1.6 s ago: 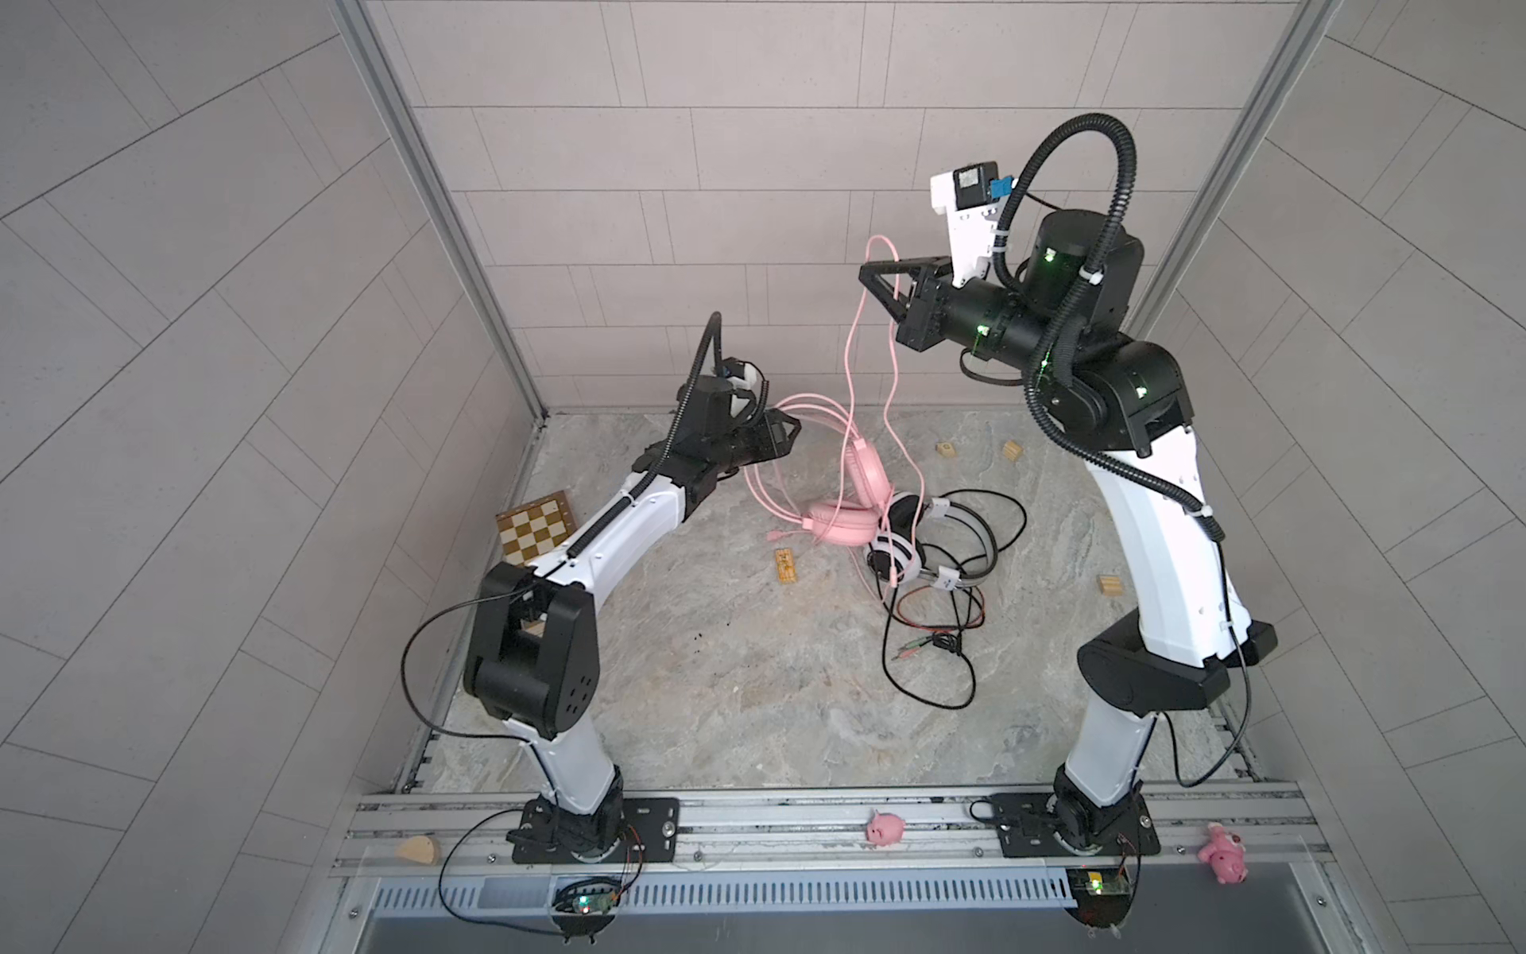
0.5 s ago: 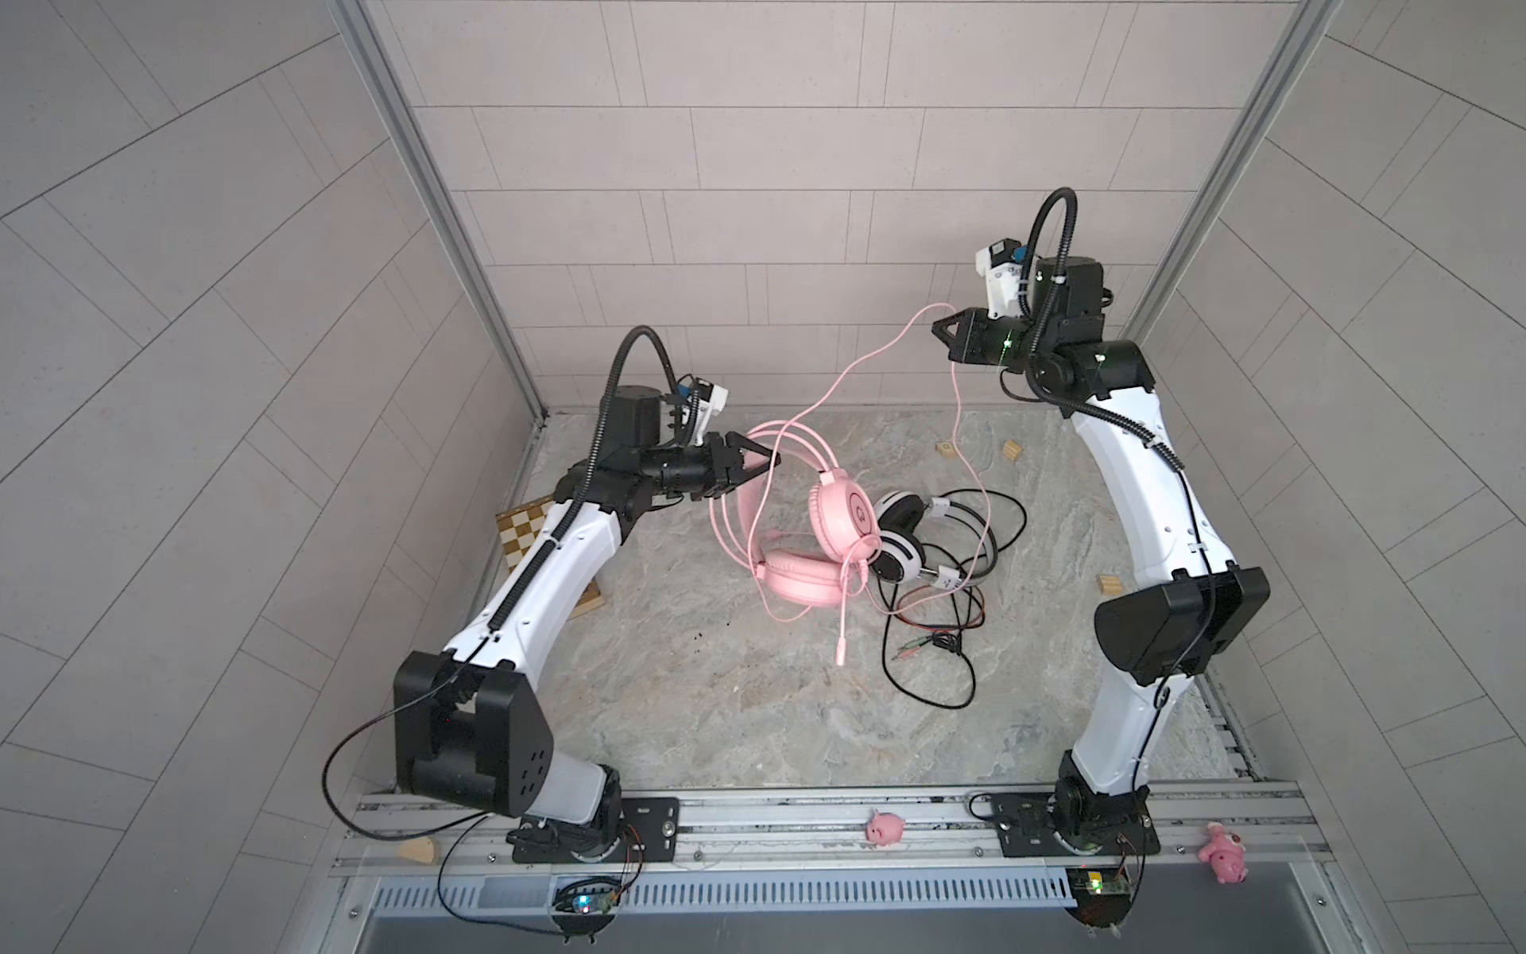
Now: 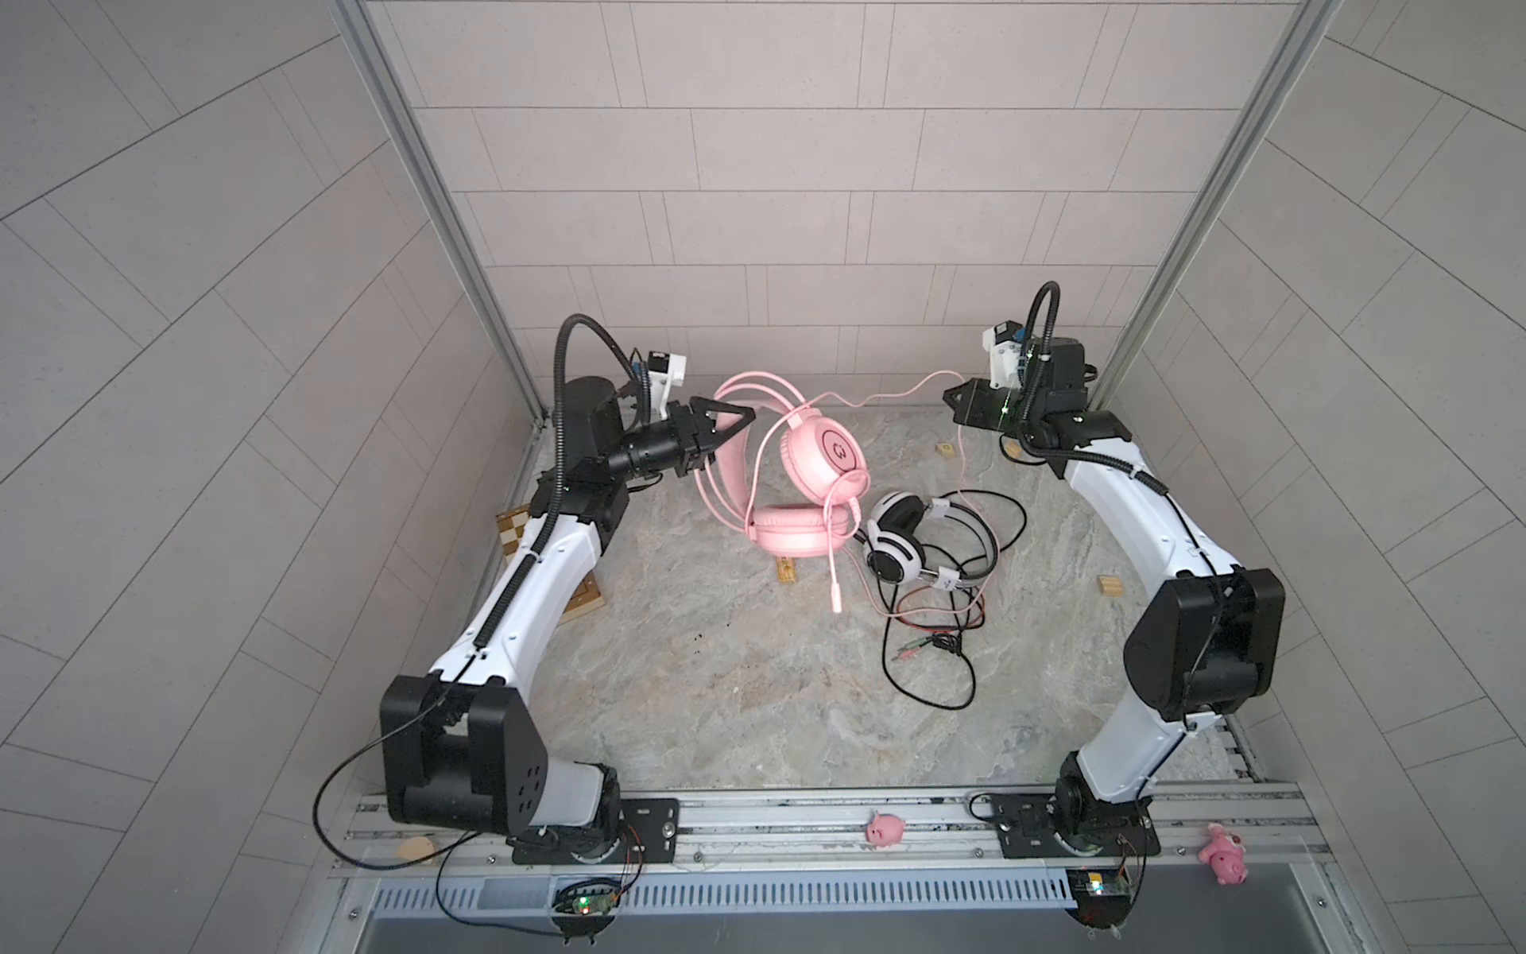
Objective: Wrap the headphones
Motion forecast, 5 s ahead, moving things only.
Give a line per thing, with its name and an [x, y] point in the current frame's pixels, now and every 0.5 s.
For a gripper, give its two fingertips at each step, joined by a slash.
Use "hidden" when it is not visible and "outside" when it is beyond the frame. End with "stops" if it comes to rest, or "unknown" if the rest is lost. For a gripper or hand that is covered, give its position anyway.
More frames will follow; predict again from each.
pink headphones: [787, 467] [784, 439] [768, 399] [725, 361] [703, 361] [703, 365] [755, 432] [781, 466] [788, 476] [795, 460] [786, 408]
left gripper: [756, 410]/[754, 417] [748, 383]/[748, 391] [723, 355]/[725, 362] [665, 336]/[671, 342] [636, 339]/[643, 344] [634, 339]/[641, 344] [706, 374]/[715, 379] [745, 395]/[752, 401] [759, 406]/[760, 413] [766, 391]/[764, 398] [747, 350]/[746, 357]
right gripper: [944, 391]/[942, 398] [909, 443]/[906, 450] [851, 492]/[850, 499] [782, 531]/[783, 538] [743, 544]/[743, 551] [719, 561]/[719, 568] [776, 466]/[776, 473] [814, 428]/[814, 436] [834, 435]/[834, 442] [855, 440]/[855, 447] [819, 459]/[819, 466]

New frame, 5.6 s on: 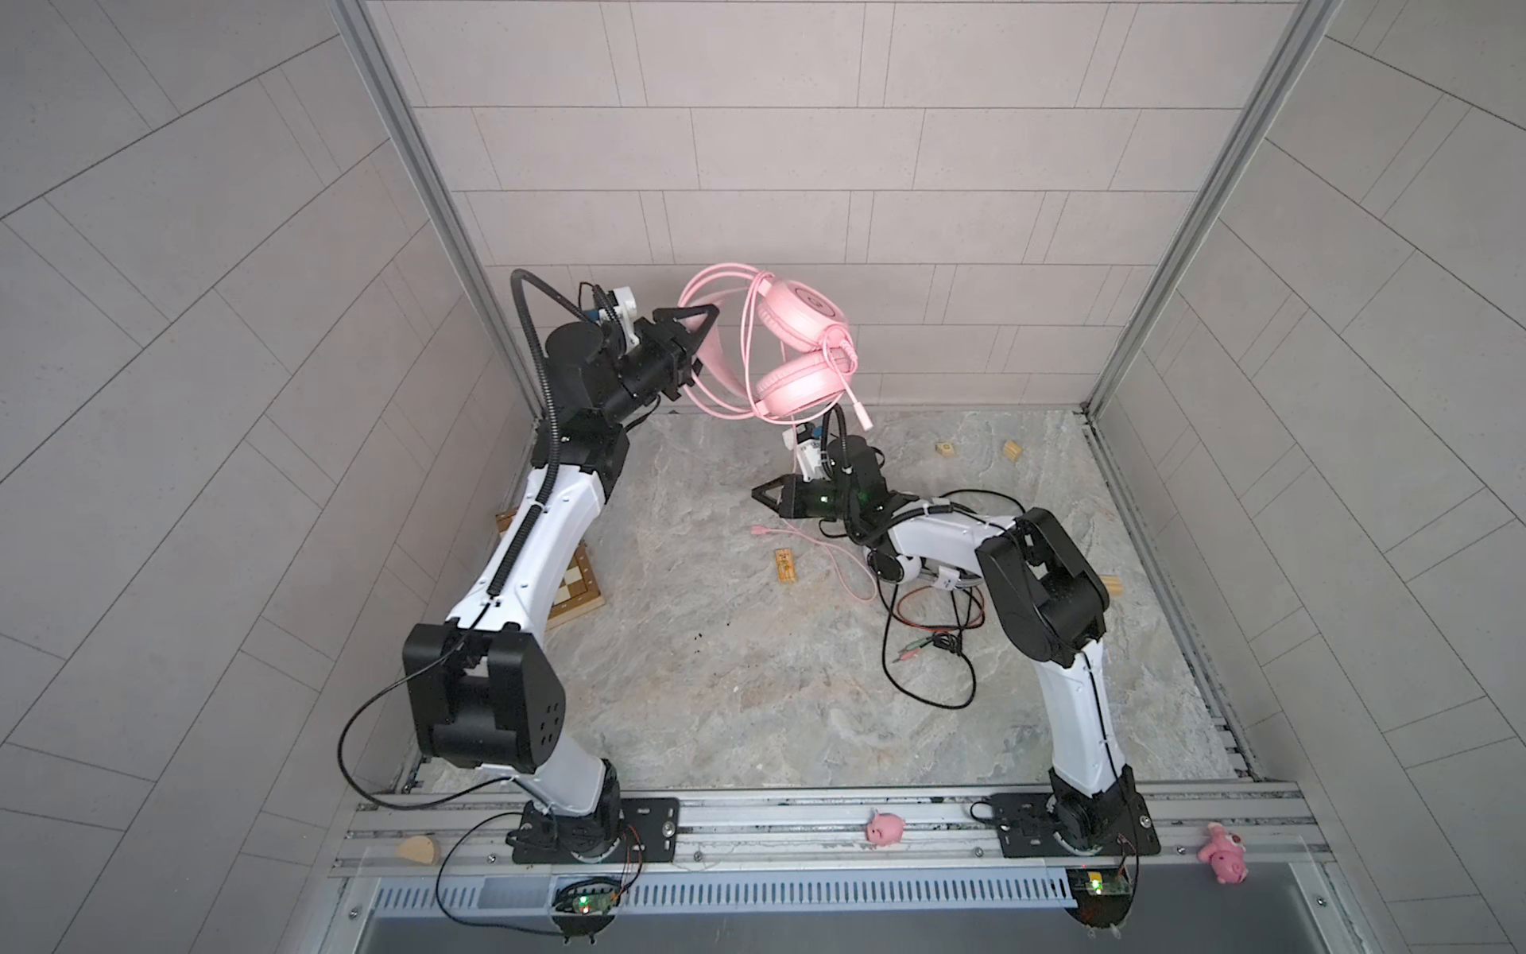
pink headphones: [768, 346] [720, 322] [682, 325] [706, 398] [742, 482] [764, 528] [759, 506] [771, 466] [756, 396] [738, 358] [695, 365]
left gripper: [718, 305]/[718, 312] [654, 293]/[660, 301] [609, 295]/[616, 300] [652, 345]/[660, 349] [714, 407]/[721, 413] [754, 458]/[751, 468] [743, 437]/[741, 444] [744, 401]/[741, 408] [709, 342]/[710, 349] [677, 321]/[680, 328] [630, 345]/[638, 350]
right gripper: [751, 489]/[751, 496] [737, 541]/[737, 548] [731, 566]/[733, 573] [771, 504]/[773, 513] [820, 435]/[820, 445] [846, 425]/[844, 434] [830, 452]/[829, 459] [838, 470]/[838, 477] [802, 487]/[802, 494] [783, 507]/[783, 514] [753, 555]/[753, 562]

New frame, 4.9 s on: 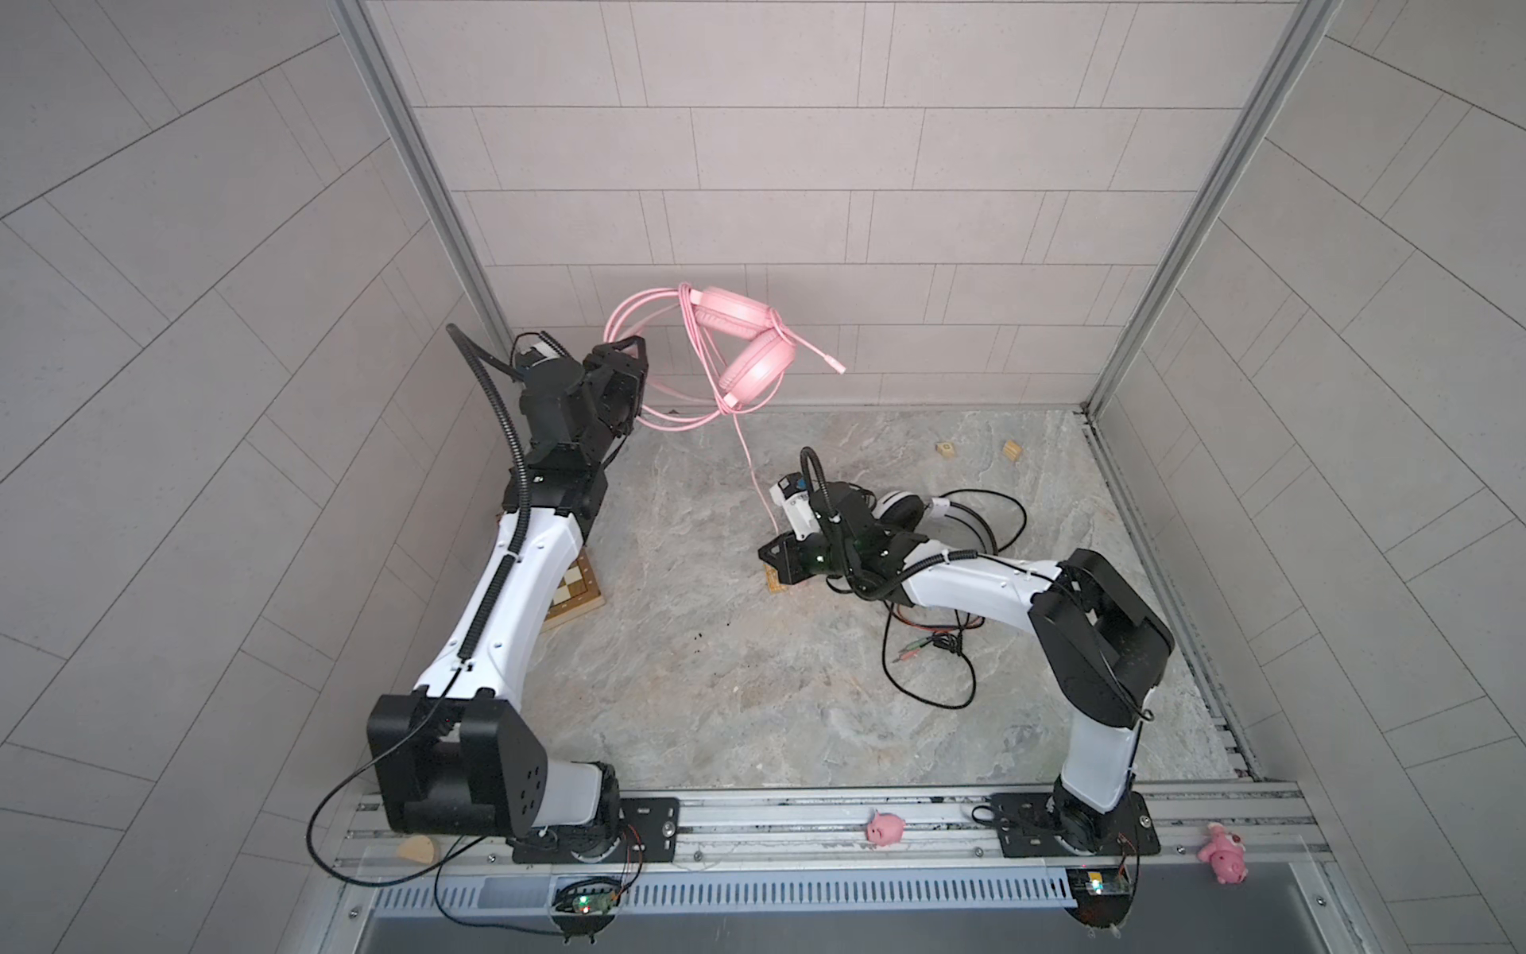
pink headphones: [703, 358] [660, 396] [708, 489] [758, 527] [769, 511] [776, 495] [750, 478] [710, 482] [698, 517] [701, 528] [694, 510]
left gripper: [637, 336]/[644, 341] [606, 379]/[615, 384] [658, 434]/[668, 439] [749, 467]/[746, 477] [757, 446]/[754, 454] [760, 427]/[757, 434] [724, 421]/[722, 428] [670, 441]/[669, 448] [654, 483]/[653, 490] [658, 497]/[656, 504] [652, 484]/[650, 491]
right gripper: [758, 549]/[758, 556] [730, 582]/[732, 589] [796, 518]/[796, 527] [820, 487]/[820, 496] [829, 475]/[829, 483] [838, 463]/[838, 471] [837, 478]/[846, 501] [839, 504]/[855, 526] [844, 521]/[864, 544] [848, 526]/[869, 550] [854, 529]/[874, 555]

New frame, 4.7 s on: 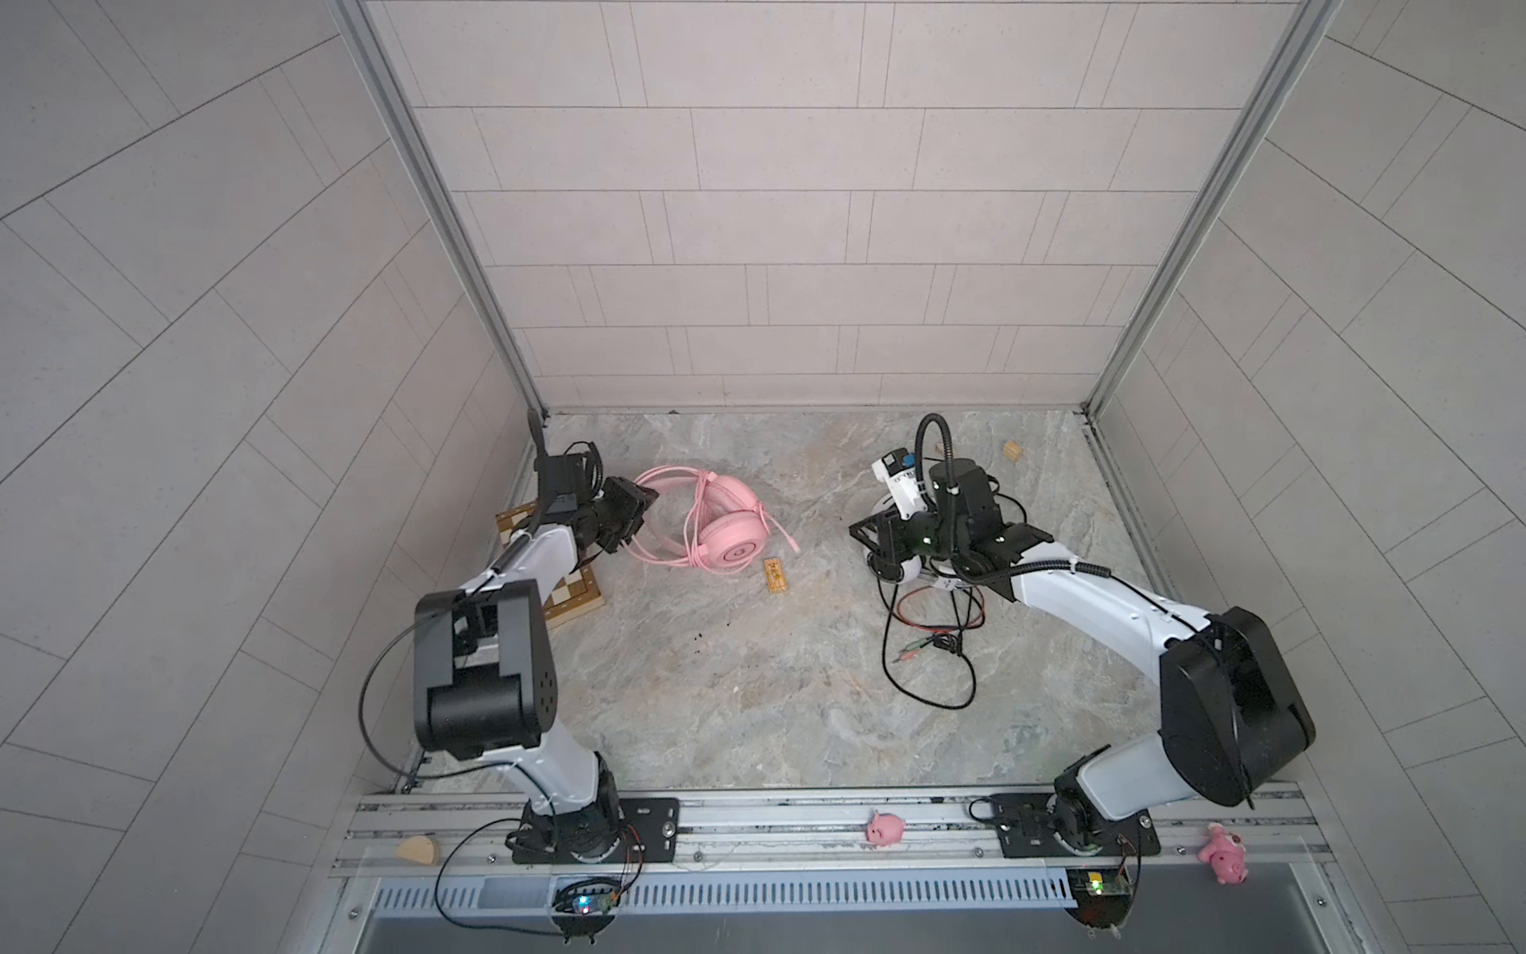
pink headphones: [701, 520] [689, 504] [669, 480] [648, 477] [632, 479] stops
left gripper: [658, 491]/[656, 498] [648, 479]/[646, 487] [633, 466]/[630, 473] [620, 459]/[607, 475] [603, 448]/[589, 473] [574, 421]/[589, 449] [604, 413]/[630, 439] [675, 425]/[697, 446] [716, 435]/[734, 454] [737, 442]/[754, 461] [773, 451]/[790, 470]
right gripper: [849, 527]/[870, 551] [857, 531]/[876, 557] [876, 539]/[896, 566] [891, 543]/[912, 570] [914, 543]/[933, 572] [963, 538]/[970, 569] [990, 537]/[986, 566] [989, 537]/[984, 557] [967, 523]/[968, 535] [937, 501]/[943, 509] [913, 490]/[920, 497]

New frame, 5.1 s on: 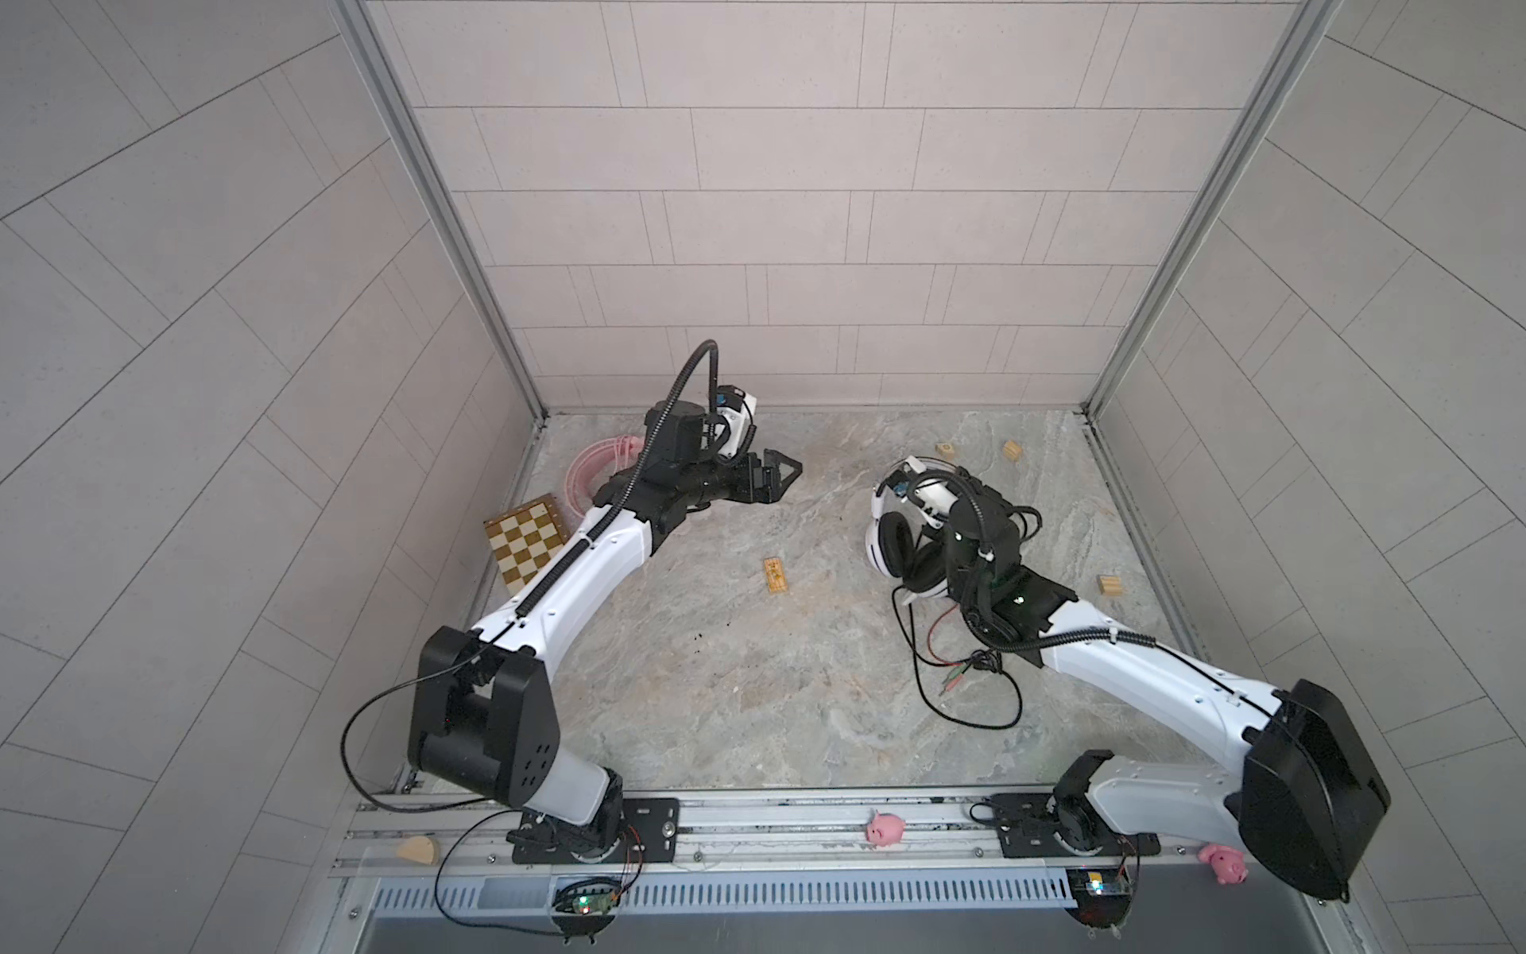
white and black headphones: [908, 532] [881, 547] [853, 561] [835, 566] [803, 535] [772, 506] [776, 499] [781, 493] [804, 503] [826, 510] [836, 514]
left gripper: [782, 453]/[799, 472] [799, 466]/[809, 486] [815, 479]/[819, 500] [813, 494]/[811, 509] [762, 483]/[762, 494] [718, 466]/[722, 476] [726, 461]/[734, 475] [737, 454]/[749, 475] [764, 451]/[775, 475] [785, 463]/[792, 486] [794, 477]/[798, 498]
right gripper: [908, 489]/[916, 496] [889, 499]/[894, 507] [870, 509]/[872, 518] [851, 511]/[853, 528] [836, 519]/[838, 547] [814, 514]/[817, 551] [807, 494]/[810, 529] [811, 488]/[815, 519] [830, 493]/[838, 519] [851, 488]/[864, 514] [860, 482]/[876, 510]

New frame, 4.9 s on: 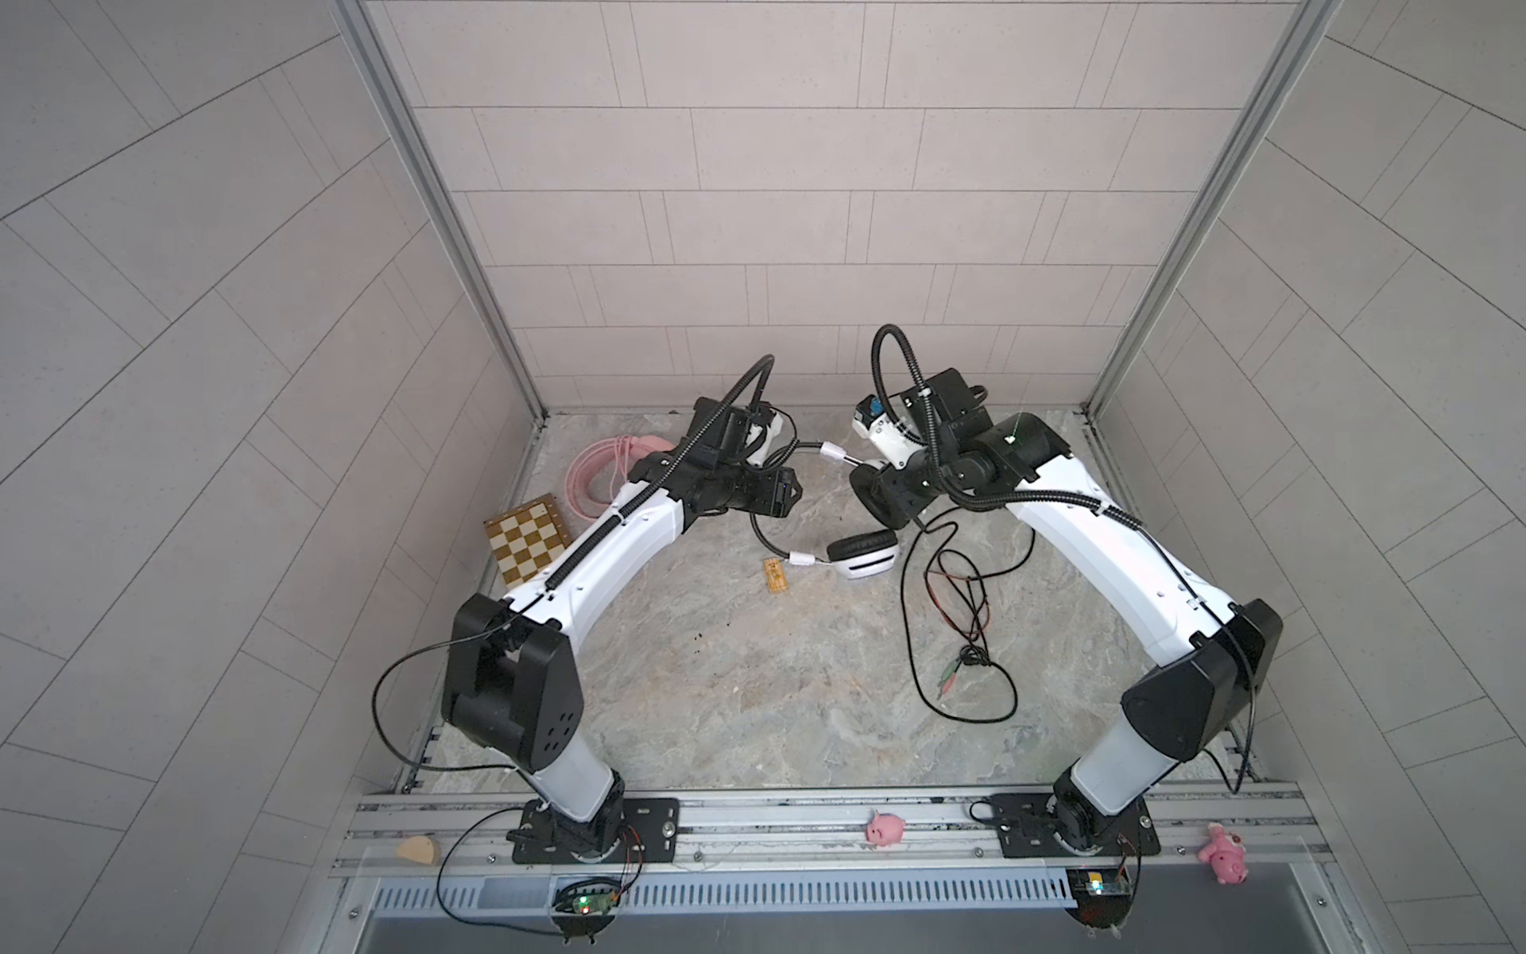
white and black headphones: [835, 508] [843, 529] [846, 516] [838, 510] [818, 470] [815, 348] [815, 342] [815, 341] [811, 331] [780, 302] [693, 282]
left gripper: [794, 477]/[799, 498] [794, 478]/[796, 497] [791, 482]/[791, 499] [776, 476]/[773, 488] [756, 448]/[754, 460] [756, 334]/[754, 346] [760, 334]/[758, 344] [761, 334]/[758, 343] [757, 328]/[756, 338] [729, 314]/[729, 323] [644, 305]/[644, 315]
right gripper: [861, 477]/[877, 506] [858, 493]/[874, 521] [865, 479]/[879, 508] [872, 475]/[888, 506] [930, 453]/[942, 484] [958, 489]/[968, 515] [923, 552]/[926, 578] [895, 562]/[901, 587] [878, 563]/[886, 584] [937, 560]/[939, 573] [1049, 555]/[1049, 564]

